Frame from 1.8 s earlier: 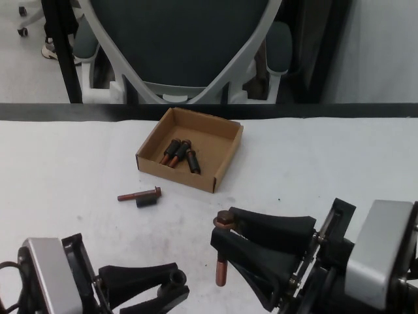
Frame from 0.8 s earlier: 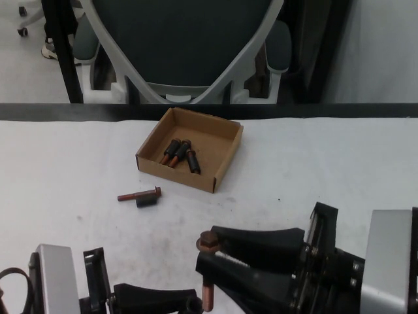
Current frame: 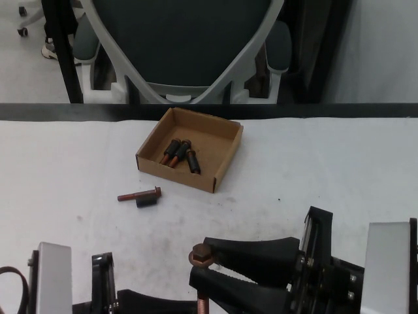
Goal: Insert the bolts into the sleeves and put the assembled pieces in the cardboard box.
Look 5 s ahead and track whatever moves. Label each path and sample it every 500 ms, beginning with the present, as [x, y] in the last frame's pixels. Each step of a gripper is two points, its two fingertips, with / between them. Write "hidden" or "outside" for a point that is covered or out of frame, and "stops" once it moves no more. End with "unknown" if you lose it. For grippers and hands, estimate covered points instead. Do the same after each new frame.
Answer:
copper hex bolt: [202, 282] [201, 283] [199, 263] [209, 247] [178, 203] [165, 181] [152, 160] hidden hidden hidden hidden
black sleeve: hidden [201, 313] [189, 275] hidden [185, 203] [170, 183] [155, 164] hidden hidden hidden hidden
robot's left gripper: [196, 313]/outside [198, 313]/outside [183, 264]/[191, 286] [201, 243]/[210, 263] [190, 187]/[203, 202] [144, 162]/[157, 171] [162, 161]/[174, 167] [154, 162]/[166, 168] [163, 162]/[174, 169] [168, 172]/[178, 178] [163, 166]/[175, 172]
robot's right gripper: [194, 275]/[207, 250] [195, 274]/[208, 249] [195, 274]/[208, 249] [196, 272]/[208, 248] outside outside outside outside outside stops

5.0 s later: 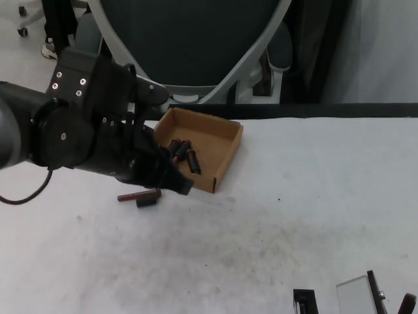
copper hex bolt: hidden hidden [184, 126] hidden hidden hidden [215, 158] stops
copper hex bolt: [140, 194] [140, 194] [140, 194] [140, 194] [140, 194] [140, 194] [140, 194] [140, 194] [140, 195] [140, 197] [142, 203]
robot's left gripper: [163, 166]/[175, 172] [173, 122]/[184, 128] [190, 127]/[200, 133] [197, 163]/[206, 168] [201, 162]/[211, 167] [198, 122]/[222, 133] [161, 164]/[179, 183] [135, 154]/[149, 175] [144, 186]/[153, 207] [145, 194]/[150, 207] [147, 201]/[153, 214]

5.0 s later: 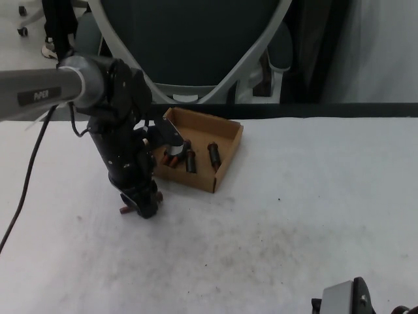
copper hex bolt: [142, 203] [184, 214] [185, 247] [175, 285] [165, 290] [172, 297] stops
black sleeve: hidden hidden hidden [179, 298] [172, 295] [189, 302] [213, 310] [219, 311] stops
robot's left gripper: [147, 201]/[153, 214] [186, 200]/[191, 214] [209, 264]/[211, 281] [177, 287]/[186, 311] [155, 282]/[167, 305] [159, 285]/[173, 311] [154, 281]/[169, 307] [164, 259]/[164, 259] [165, 296]/[165, 297] [164, 279]/[186, 297] [167, 275]/[187, 293]

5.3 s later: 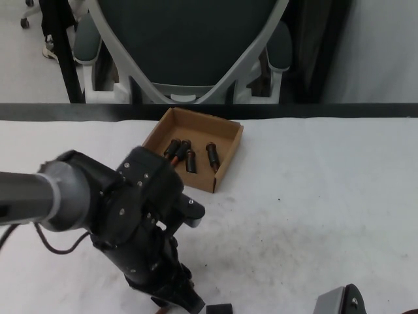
copper hex bolt: [173, 299] [163, 291] [162, 294] [162, 297] [151, 292] [126, 277] [100, 262] [106, 264] [123, 262] [159, 264] [172, 264]
black sleeve: [219, 311] [219, 311] hidden hidden hidden hidden hidden hidden [220, 290] [236, 312] [225, 312]
robot's left gripper: [165, 282]/[184, 300] [173, 283]/[178, 288] [190, 294]/[195, 300] [190, 278]/[195, 286] [146, 290]/[153, 297] [98, 257]/[107, 262] [97, 258]/[105, 263] [104, 258]/[112, 264] [127, 243]/[134, 250] [164, 252]/[170, 262] [190, 255]/[195, 266]
robot's right gripper: outside outside outside outside outside/[233, 301] [219, 313]/[223, 281] outside/[223, 296] outside/[222, 304] [221, 304]/[230, 287] outside/[238, 307] outside/[237, 309]

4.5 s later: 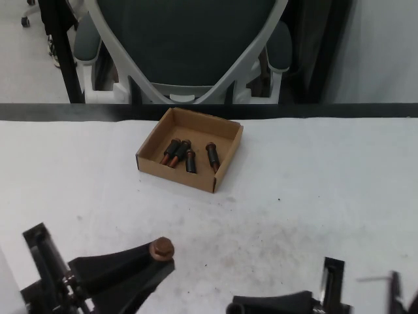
copper hex bolt: [159, 264] [172, 264] [185, 265] [192, 271] [193, 275] [195, 278] [199, 289] [201, 300] [201, 287] [198, 230] [195, 174]
black sleeve: [236, 312] [225, 312] [214, 311] [205, 308] [202, 307] [201, 307] [201, 307] hidden hidden hidden hidden
robot's left gripper: [164, 252]/[170, 262] [190, 255]/[195, 266] [189, 252]/[194, 263] [191, 257]/[196, 268] [193, 262]/[198, 272] [196, 265]/[200, 277] [197, 269]/[202, 281] [194, 257]/[211, 307] [159, 226]/[160, 228] [160, 235]/[161, 236] [126, 228]/[127, 228]
robot's right gripper: outside/[238, 307] outside/[237, 309] outside/[213, 308] outside/[205, 298] outside/[202, 295] outside/[199, 298] outside/[199, 294] outside/[198, 293] [194, 304]/[203, 282] [201, 207]/[212, 196] [203, 139]/[214, 134]

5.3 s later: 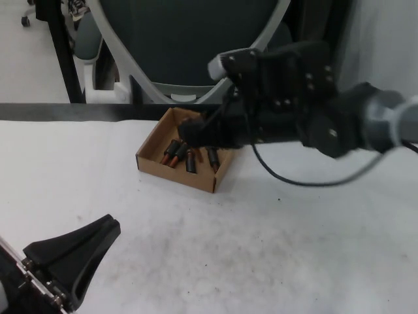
copper hex bolt: [193, 140] [194, 130] [198, 155] [202, 158] [206, 155] [210, 151] [206, 163] [202, 166] stops
black sleeve: [192, 137] [192, 125] [196, 150] [200, 154] [204, 150] [208, 147] [205, 163] [202, 167] stops
robot's left gripper: [110, 227]/[111, 228] [110, 229]/[111, 229] [110, 229]/[111, 229] [110, 229]/[111, 229] [110, 229]/[111, 229] [110, 229]/[111, 229] [110, 229]/[111, 229] [110, 229]/[111, 230] [110, 230]/[111, 230] [110, 230]/[111, 230] [91, 213]/[91, 213]
robot's right gripper: [182, 133]/[192, 130] [186, 117]/[195, 116] [192, 157]/[201, 156] [189, 155]/[205, 154] [198, 155]/[207, 152] [201, 139]/[210, 137] [200, 142]/[218, 136] [215, 143]/[216, 143] [260, 142]/[260, 142] [371, 154]/[372, 154] outside

